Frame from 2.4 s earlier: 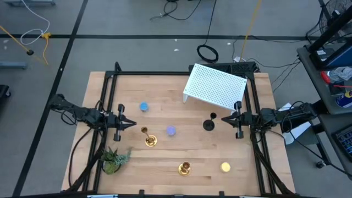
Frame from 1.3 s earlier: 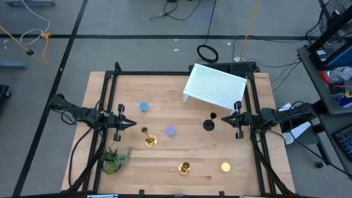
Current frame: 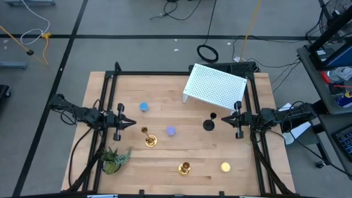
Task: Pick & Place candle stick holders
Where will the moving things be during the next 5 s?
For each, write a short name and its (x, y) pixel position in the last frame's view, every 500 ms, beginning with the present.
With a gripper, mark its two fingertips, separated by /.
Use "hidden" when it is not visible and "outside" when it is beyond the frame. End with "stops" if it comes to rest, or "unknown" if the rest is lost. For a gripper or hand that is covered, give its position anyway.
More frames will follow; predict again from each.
black candlestick holder: (210, 122) (210, 122) (210, 122) (210, 122) (210, 122) (210, 122) (210, 122) (210, 116) (213, 99) (218, 82) (222, 77)
robot's left gripper: (136, 122)/(136, 123) (136, 122)/(136, 123) (136, 122)/(136, 123) (136, 118)/(136, 119) (136, 118)/(135, 119) (136, 117)/(136, 118) (136, 117)/(136, 119) (136, 117)/(136, 119) (135, 117)/(135, 118) (135, 117)/(135, 118) (133, 115)/(133, 116)
robot's right gripper: (221, 119)/(221, 119) (224, 117)/(224, 117) (218, 119)/(219, 114) (214, 121)/(215, 112) (211, 122)/(212, 113) (208, 120)/(210, 110) (208, 118)/(208, 114) (211, 112)/(212, 108) (208, 91)/(209, 86) (217, 68)/(220, 65) (223, 64)/(226, 62)

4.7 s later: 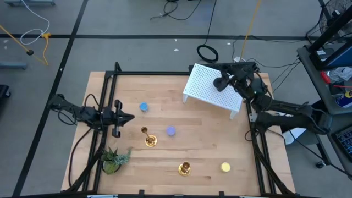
robot's right gripper: (221, 65)/(223, 64) (222, 63)/(225, 61) (221, 63)/(226, 60) (221, 62)/(223, 61) (219, 61)/(221, 59) (216, 63)/(221, 59) (219, 69)/(226, 64) (216, 86)/(220, 80) (208, 128)/(206, 121) (199, 153)/(195, 145) (191, 170)/(185, 163)

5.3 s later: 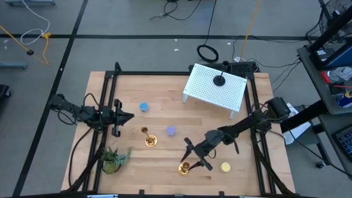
gold candlestick holder: (185, 168) (185, 168) (185, 168) (194, 157) (212, 131) (230, 104) (242, 87) (243, 84) (244, 81) (244, 79) (244, 78)
robot's right gripper: (186, 169)/(181, 162) (183, 169)/(180, 165) (183, 169)/(182, 168) (190, 161)/(189, 161) (201, 129)/(201, 129) (227, 91)/(227, 90) (242, 80)/(243, 80) (246, 73)/(247, 73) (244, 70)/(245, 70) (246, 69)/(247, 69) (244, 68)/(249, 67)

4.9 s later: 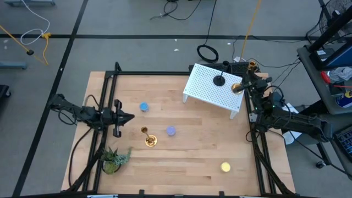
gold candlestick holder: (149, 137) (149, 137) (149, 137) (149, 137) (149, 137) (149, 137) (155, 129) (168, 111) (188, 86) (198, 66) (198, 62)
robot's left gripper: (135, 116)/(135, 117) (139, 126)/(137, 131) (144, 125)/(143, 134) (151, 131)/(149, 140) (153, 134)/(153, 140) (154, 134)/(153, 135) (157, 134)/(157, 134) (169, 108)/(169, 108) (198, 78)/(199, 78) (205, 54)/(205, 54) (204, 50)/(204, 51)
robot's right gripper: (244, 68)/(248, 67) (247, 69)/(255, 67) (241, 75)/(249, 73) (243, 80)/(252, 78) (242, 84)/(251, 81) (238, 88)/(246, 85) (229, 105)/(233, 99) (223, 119)/(225, 112) (222, 120)/(224, 113) stops

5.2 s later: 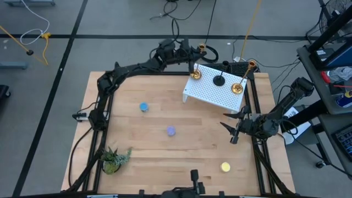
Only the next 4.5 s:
robot's left gripper: (206, 52)/(206, 53) (207, 53)/(208, 56) (207, 54)/(208, 61) (203, 63)/(204, 68) (204, 64)/(205, 65) (208, 61)/(208, 62) (207, 63)/(207, 65) (202, 61)/(204, 68) (176, 64)/(176, 71) (154, 82)/(154, 87)

